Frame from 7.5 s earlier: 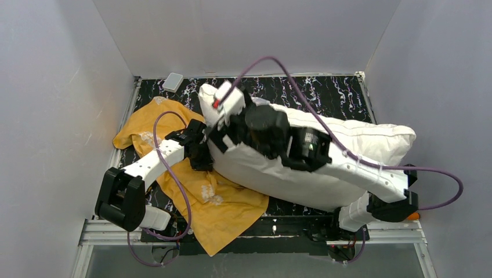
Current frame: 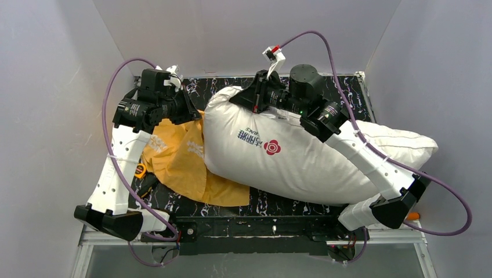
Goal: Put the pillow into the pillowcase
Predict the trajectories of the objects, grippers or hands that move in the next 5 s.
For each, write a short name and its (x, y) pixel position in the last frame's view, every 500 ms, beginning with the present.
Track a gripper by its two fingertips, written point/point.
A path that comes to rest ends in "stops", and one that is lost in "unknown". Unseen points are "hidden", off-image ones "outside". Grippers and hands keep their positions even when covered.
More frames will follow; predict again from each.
white pillow: (309, 150) (305, 151) (301, 152) (297, 153) (293, 155) (289, 156) (285, 157) (289, 155) (300, 150) (306, 149) (306, 153)
orange pillowcase: (189, 161) (187, 160) (186, 159) (184, 158) (182, 157) (181, 155) (179, 154) (184, 147) (195, 134) (200, 129) (197, 135)
left gripper: (198, 119)/(201, 116) (198, 120)/(200, 117) (198, 120)/(200, 117) (197, 121)/(200, 118) (197, 121)/(199, 118) (197, 122)/(199, 119) (196, 123)/(198, 120) (207, 119)/(210, 116) (228, 111)/(230, 108) (241, 113)/(243, 106) (243, 127)/(243, 110)
right gripper: (231, 100)/(235, 103) (227, 103)/(231, 106) (224, 106)/(227, 109) (220, 108)/(223, 111) (216, 111)/(219, 114) (212, 114)/(215, 117) (208, 117)/(211, 120) (216, 111)/(219, 115) (233, 98)/(236, 103) (243, 94)/(245, 99) (241, 102)/(244, 107)

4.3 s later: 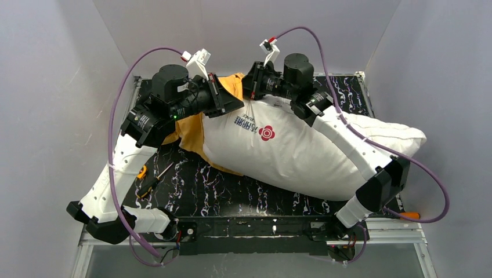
white pillow: (306, 147) (306, 151) (306, 155) (306, 156) (306, 156) (306, 155) (307, 154) (307, 152) (308, 160) stops
orange pillowcase: (201, 127) (199, 133) (196, 139) (195, 140) (195, 140) (197, 142) (200, 144) (202, 147) (196, 150) (191, 152) (191, 150)
left gripper: (241, 107)/(243, 104) (242, 121)/(243, 108) (244, 136)/(243, 113) (229, 135)/(228, 116) (210, 132)/(211, 119) (204, 132)/(206, 123) (204, 134)/(206, 127) (204, 136)/(207, 131) (198, 150)/(198, 130) (193, 161)/(193, 130) (195, 161)/(194, 132)
right gripper: (244, 91)/(246, 95) (242, 99)/(244, 103) (239, 107)/(242, 112) (235, 108)/(239, 113) (231, 108)/(234, 112) (230, 108)/(233, 112) (231, 108)/(234, 112) (231, 108)/(234, 111) (232, 126)/(235, 129) (233, 138)/(236, 141) (234, 134)/(237, 138)

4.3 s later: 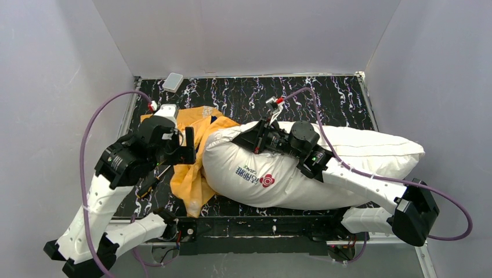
white pillow: (309, 165) (308, 163) (308, 162) (307, 160) (307, 158) (306, 157) (305, 155) (305, 154) (304, 152) stops
orange pillowcase: (191, 152) (191, 151) (192, 149) (192, 148) (193, 146) (194, 145) (194, 144) (195, 142) (195, 141) stops
left gripper: (193, 161)/(192, 129) (194, 161)/(194, 131) (195, 161)/(195, 133) (197, 162)/(197, 134) (198, 162)/(198, 136) (199, 162)/(200, 138) (200, 162)/(201, 140) (202, 162)/(203, 142) (203, 162)/(204, 143) (204, 162)/(206, 145) (206, 162)/(207, 147)
right gripper: (233, 139)/(236, 143) (234, 135)/(237, 139) (235, 132)/(238, 136) (236, 128)/(239, 132) (237, 124)/(240, 129) (238, 121)/(241, 125) (240, 117)/(242, 121) (241, 113)/(243, 118) (242, 110)/(244, 114) (243, 106)/(245, 111) (244, 102)/(246, 107)

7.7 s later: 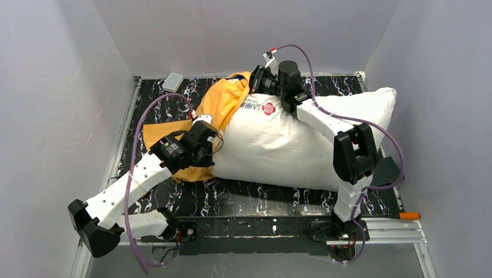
white pillow: (300, 140) (313, 138) (324, 137) (324, 141) (323, 144) (320, 138) (318, 131) (317, 126) (315, 123) (315, 117) (315, 111)
orange pillowcase: (200, 131) (206, 129) (212, 127) (214, 128) (215, 129) (215, 118) (215, 108) (216, 107) stops
left gripper: (212, 163)/(215, 157) (231, 165)/(235, 159) (248, 169)/(253, 163) (239, 160)/(241, 142) (229, 152)/(229, 121) (231, 158)/(229, 132) (230, 163)/(227, 141) (229, 158)/(222, 137) (230, 154)/(220, 132) (231, 147)/(221, 128) (233, 139)/(223, 122)
right gripper: (250, 83)/(251, 88) (257, 78)/(258, 83) (262, 73)/(264, 78) (260, 79)/(261, 84) (257, 86)/(259, 90) (259, 79)/(261, 83) (261, 70)/(263, 75) (276, 82)/(284, 86) (294, 99)/(309, 102) (290, 120)/(305, 122) (284, 140)/(298, 142)

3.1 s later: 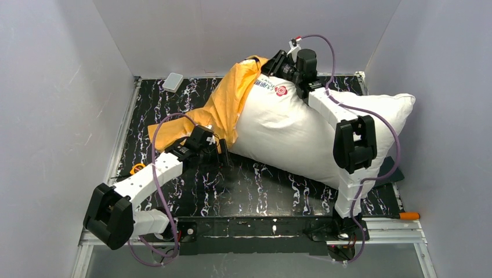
white pillow: (318, 129) (317, 126) (315, 123) (315, 116) (315, 109) (313, 109) (309, 108) (305, 116) (304, 117) (305, 116) (313, 109)
orange pillowcase: (215, 108) (216, 106) (217, 105) (217, 104) (217, 103) (213, 108) (207, 116) (202, 132) (203, 141) (207, 146) (214, 156)
left gripper: (228, 162)/(224, 141) (229, 158)/(222, 136) (230, 154)/(220, 132) (232, 146)/(221, 127) (234, 138)/(223, 122) (235, 135)/(227, 122) (242, 136)/(234, 125) (259, 157)/(258, 135) (252, 153)/(251, 128) (237, 145)/(234, 122) (205, 181)/(209, 174)
right gripper: (261, 68)/(264, 73) (279, 85)/(289, 89) (295, 103)/(311, 106) (289, 124)/(304, 126) (282, 144)/(297, 145) (282, 140)/(292, 143) (281, 131)/(285, 137) (272, 136)/(275, 141) (270, 133)/(279, 135) (277, 127)/(291, 126) (312, 115)/(319, 117)

